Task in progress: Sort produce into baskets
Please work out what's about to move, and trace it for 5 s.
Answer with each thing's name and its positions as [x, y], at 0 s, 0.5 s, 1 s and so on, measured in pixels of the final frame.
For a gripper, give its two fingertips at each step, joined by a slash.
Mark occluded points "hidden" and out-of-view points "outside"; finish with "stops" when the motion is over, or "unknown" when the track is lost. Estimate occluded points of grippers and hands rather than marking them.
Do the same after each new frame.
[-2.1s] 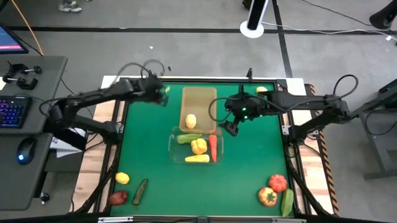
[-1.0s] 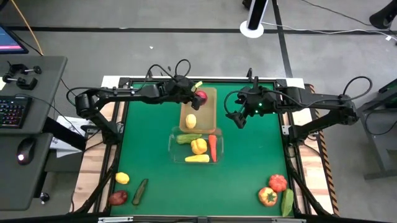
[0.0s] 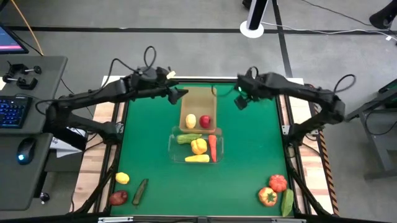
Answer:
small red apple: [205, 121] [205, 112] [206, 115] [208, 115] [208, 116] [208, 116] [208, 116] [208, 116] [207, 117] [205, 121] [206, 124]
yellow lemon: hidden [262, 92] [262, 92] [262, 92] [259, 91] [235, 92] [214, 92] [212, 94] [207, 96] [204, 97] [204, 98]
robot's left gripper: [179, 83]/[188, 90] [176, 72]/[184, 77] [178, 62]/[184, 68] [175, 59]/[182, 63] [176, 46]/[180, 50] [179, 47]/[182, 52] [187, 55]/[185, 61] [187, 55]/[185, 62] [181, 67]/[173, 76] [173, 107]/[171, 118] [149, 158]/[154, 169]
robot's right gripper: [242, 100]/[256, 91] [254, 93]/[267, 87] [255, 93]/[267, 87] [256, 95]/[267, 89] [258, 89]/[263, 87] [234, 77]/[238, 75] [207, 92]/[210, 89] [206, 93]/[209, 91] [203, 94]/[208, 89] [200, 87]/[206, 84] [194, 94]/[198, 88]

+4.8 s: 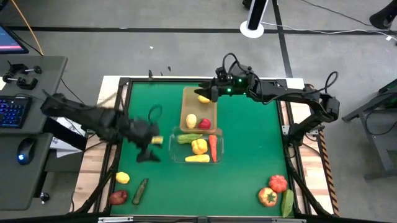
dark green cucumber: [140, 191] [140, 191] [140, 191] [140, 191] [147, 180] [163, 152] [175, 144] [182, 148] [185, 150] stops
robot's left gripper: [162, 147]/[161, 160] [138, 170]/[148, 181] [136, 182]/[149, 191] [136, 186]/[146, 192] [151, 180]/[151, 181] [164, 149]/[165, 150] [187, 135]/[187, 138] [187, 143]/[188, 146] [183, 138]/[185, 148] [170, 113]/[176, 122] [170, 111]/[175, 121]
robot's right gripper: [195, 91]/[198, 86] [200, 99]/[204, 90] [207, 103]/[211, 93] [211, 107]/[215, 96] [214, 107]/[218, 96] [223, 103]/[227, 91] [225, 104]/[230, 93] [225, 108]/[231, 97] [233, 113]/[238, 102] [259, 159]/[268, 148] [262, 191]/[272, 183]

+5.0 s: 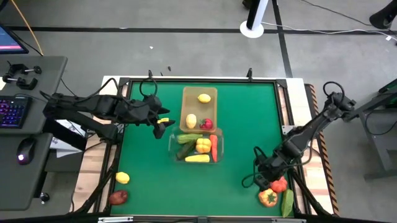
orange-yellow tomato: [267, 196] [268, 198] [269, 197] [269, 197] [267, 198] [247, 183] [224, 144] [210, 109] [204, 96] [200, 94] [196, 95]
robot's left gripper: [170, 111]/[175, 121] [169, 111]/[175, 121] [169, 112]/[175, 121] [169, 110]/[175, 119] [169, 110]/[175, 119] [160, 89]/[166, 98] [155, 85]/[158, 94] [164, 88]/[163, 100] [166, 81]/[164, 89] [156, 64]/[155, 71] [160, 68]/[159, 75]
robot's right gripper: [262, 191]/[272, 183] [265, 200]/[276, 191] [265, 202]/[275, 192] [262, 200]/[274, 191] [260, 202]/[272, 193] [243, 193]/[251, 184] [220, 149]/[228, 139] [200, 108]/[209, 101] [202, 99]/[208, 91] [199, 103]/[201, 94] [192, 101]/[195, 92]

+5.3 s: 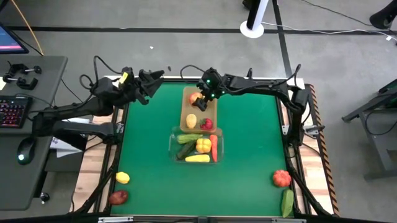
orange-yellow tomato: [197, 99] [200, 102] [203, 105] [207, 108] [201, 109] [195, 109] [191, 110] stops
yellow lemon: [122, 178] [122, 178] [122, 178] [122, 178] hidden hidden hidden hidden [191, 110] [205, 90] [204, 96]
robot's left gripper: [164, 72]/[164, 78] [165, 73]/[164, 81] [167, 81]/[165, 89] [152, 149]/[153, 159] [126, 169]/[119, 180] [124, 172]/[118, 182] [126, 172]/[123, 179] [145, 155]/[144, 162] [189, 106]/[193, 114] [206, 87]/[211, 92] [203, 86]/[212, 91]
robot's right gripper: [192, 105]/[198, 97] [195, 108]/[201, 100] [197, 105]/[206, 95] [226, 95]/[238, 84] [233, 103]/[245, 92] [232, 118]/[242, 106] [232, 122]/[241, 109] [235, 116]/[245, 103] [239, 108]/[252, 99] stops

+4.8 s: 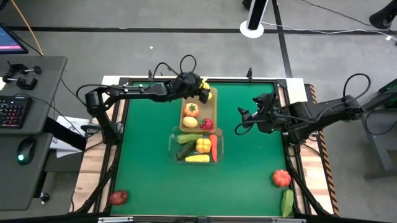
yellow lemon: [203, 88] [204, 109] [204, 113] stops
red-orange pumpkin: [282, 178] [282, 178] hidden hidden hidden hidden hidden hidden [265, 148] stops
robot's left gripper: [203, 86]/[210, 90] [202, 90]/[212, 95] [214, 109]/[220, 116] [216, 100]/[221, 107] [216, 99]/[220, 106] [197, 75]/[200, 85] [188, 91]/[190, 102] [195, 108]/[196, 118] [192, 113]/[193, 120] [184, 100]/[183, 107] [181, 102]/[178, 112]
robot's right gripper: [238, 108]/[252, 99] [239, 112]/[252, 102] [263, 161]/[276, 153] [277, 182]/[290, 173] [289, 188]/[290, 187] [290, 183]/[290, 183] [282, 181]/[282, 181] [267, 167]/[267, 167] [251, 154]/[251, 154] [246, 161]/[248, 157] [250, 166]/[253, 152]

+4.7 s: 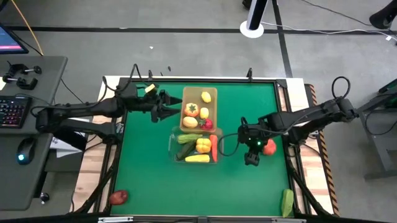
red-orange pumpkin: [267, 147] [268, 147] [269, 147] [270, 147] [271, 148] [258, 140] [230, 121] [212, 135] [207, 147] stops
robot's left gripper: [182, 102]/[180, 110] [180, 100]/[179, 110] [181, 101]/[179, 110] [180, 98]/[180, 107] [180, 98]/[180, 107] [180, 95]/[179, 104] [180, 93]/[179, 102] [180, 93]/[179, 102] [180, 94]/[179, 102] [181, 98]/[179, 108] [181, 99]/[179, 109]
robot's right gripper: [246, 164]/[249, 155] [258, 154]/[261, 139] [266, 150]/[269, 135] [267, 155]/[269, 141] [269, 156]/[271, 142] [247, 147]/[250, 136] [216, 118]/[221, 108] [209, 136]/[211, 127] [202, 151]/[204, 141] [201, 148]/[203, 139] [200, 148]/[202, 139]

